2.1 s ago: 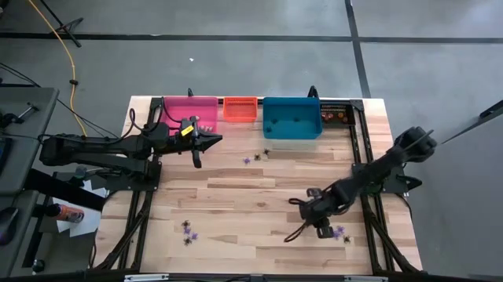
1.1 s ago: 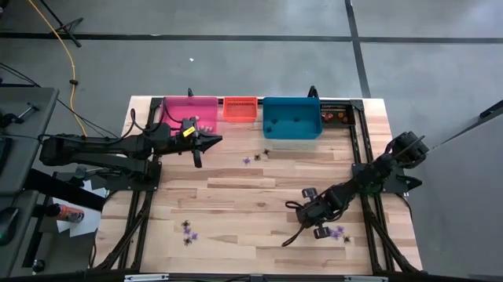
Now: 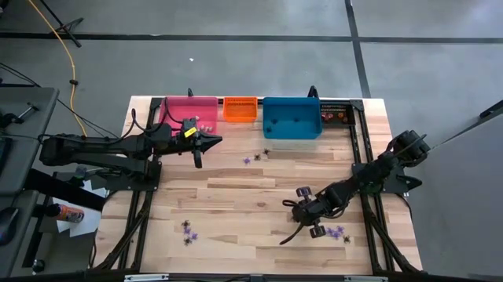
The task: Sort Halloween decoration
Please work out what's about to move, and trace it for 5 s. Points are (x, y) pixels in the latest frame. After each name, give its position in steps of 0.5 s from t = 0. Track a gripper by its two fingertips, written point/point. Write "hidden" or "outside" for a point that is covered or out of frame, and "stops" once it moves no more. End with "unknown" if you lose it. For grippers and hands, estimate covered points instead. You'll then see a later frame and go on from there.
black toy spider: hidden hidden (284, 226) (284, 226) hidden hidden hidden (281, 144) (275, 139) (278, 128) hidden
robot's right gripper: (301, 220)/(299, 215) (298, 221)/(296, 216) (287, 220)/(286, 215) (287, 230)/(282, 220) (287, 227)/(285, 224) (292, 212)/(292, 212) (316, 181)/(316, 181) (283, 147)/(283, 147) (277, 140)/(277, 140) (279, 131)/(279, 131) (289, 120)/(289, 120)

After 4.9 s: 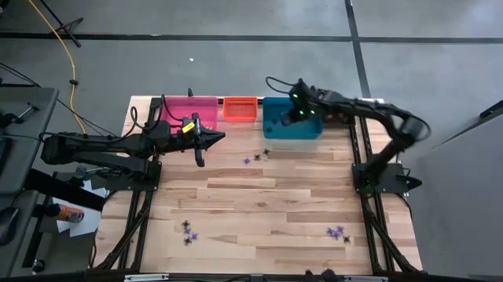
robot's left gripper: (225, 135)/(225, 135) (225, 133)/(225, 133) (225, 134)/(225, 134) (225, 134)/(225, 134) (225, 135)/(225, 135) (211, 186)/(211, 188) (193, 234)/(192, 243) (196, 233)/(195, 242) (196, 231)/(196, 231) (205, 209)/(205, 209) (248, 151)/(248, 151)
robot's right gripper: (289, 119)/(289, 119) (286, 120)/(287, 120) (278, 116)/(284, 112) (277, 141)/(281, 136) (274, 158)/(276, 151) (275, 153)/(277, 146) (279, 152)/(281, 146) (280, 150)/(283, 144) (280, 151)/(283, 144) (280, 150)/(283, 144) (278, 148)/(280, 141)

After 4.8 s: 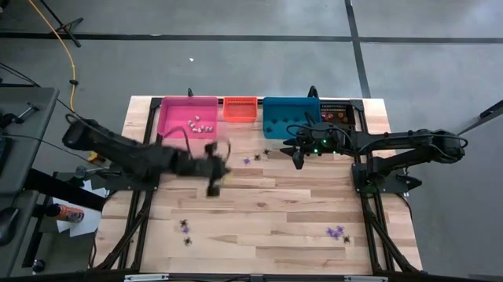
purple toy spider: hidden (251, 140) (248, 139) hidden hidden hidden hidden (235, 114) stops
robot's left gripper: (230, 172)/(230, 172) (252, 139)/(252, 139) (249, 137)/(249, 137) (246, 107)/(246, 107) (243, 105)/(243, 105) (231, 107)/(231, 107) (232, 108)/(233, 109) (235, 99)/(241, 101) (238, 121)/(239, 126) (228, 132)/(229, 137) (228, 130)/(229, 135)
robot's right gripper: (280, 150)/(283, 144) (274, 139)/(276, 131) (274, 138)/(275, 130) (274, 138)/(275, 130) (274, 134)/(276, 127) (274, 134)/(277, 126) (275, 133)/(277, 126) (275, 133)/(277, 126) (274, 135)/(277, 127) (274, 138)/(276, 131) (296, 193)/(299, 189)

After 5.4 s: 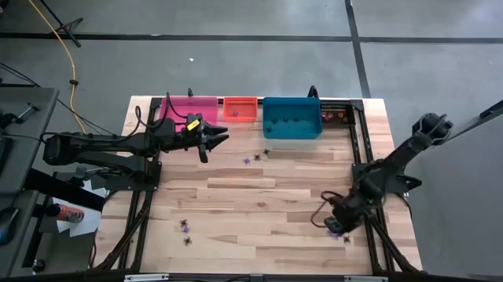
black toy spider: (347, 239) (347, 239) (347, 239) hidden hidden (270, 143) (268, 137) hidden hidden hidden hidden
robot's left gripper: (228, 130)/(229, 136) (228, 131)/(229, 136) (228, 132)/(229, 137) (225, 124)/(226, 130) (221, 118)/(222, 123) (223, 124)/(224, 129) (223, 124)/(224, 130) (222, 123)/(224, 128) (224, 132)/(224, 132) stops
robot's right gripper: (339, 235)/(346, 232) (345, 242)/(353, 239) (347, 239)/(353, 235) (351, 233)/(351, 233) (320, 207)/(320, 207) (278, 156)/(278, 156) (268, 134)/(268, 134) (267, 129)/(267, 129) (282, 109)/(282, 109) (293, 113)/(293, 113) (292, 115)/(294, 115)

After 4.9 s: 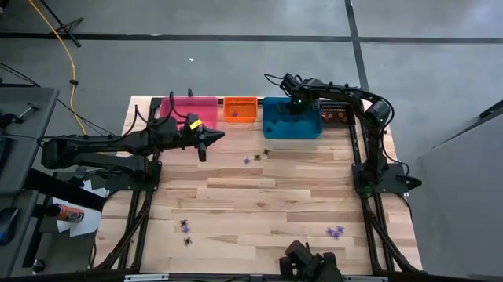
robot's left gripper: (224, 134)/(224, 134) (224, 135)/(224, 135) (224, 135)/(224, 135) (224, 135)/(224, 135) (226, 141)/(226, 141) (224, 157)/(224, 157) (185, 233)/(183, 239) (189, 240)/(183, 250) (190, 239)/(183, 249) (191, 237)/(185, 246) (191, 241)/(191, 241)
robot's right gripper: (293, 115)/(294, 115) (290, 111)/(297, 110) (283, 130)/(288, 126) (280, 145)/(281, 138) (281, 140)/(281, 140) (281, 140)/(281, 140) (282, 144)/(282, 144) stops

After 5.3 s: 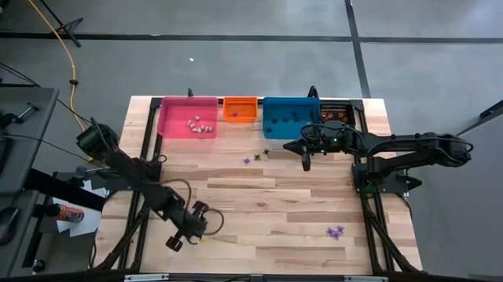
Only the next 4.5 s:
robot's left gripper: (198, 236)/(198, 236) (189, 242)/(188, 244) (189, 234)/(184, 245) (189, 232)/(189, 233) (196, 225)/(196, 225) (229, 169)/(229, 169) (247, 130)/(247, 130) (249, 123)/(249, 123) (274, 116)/(274, 116) (271, 122)/(271, 122)
robot's right gripper: (283, 147)/(283, 147) (284, 148)/(284, 148) (284, 149)/(284, 149) (285, 149)/(285, 149) (286, 150)/(286, 150) (283, 148)/(283, 148) (281, 134)/(281, 134) (282, 134)/(282, 134) (283, 128)/(283, 128) (283, 128)/(283, 128)

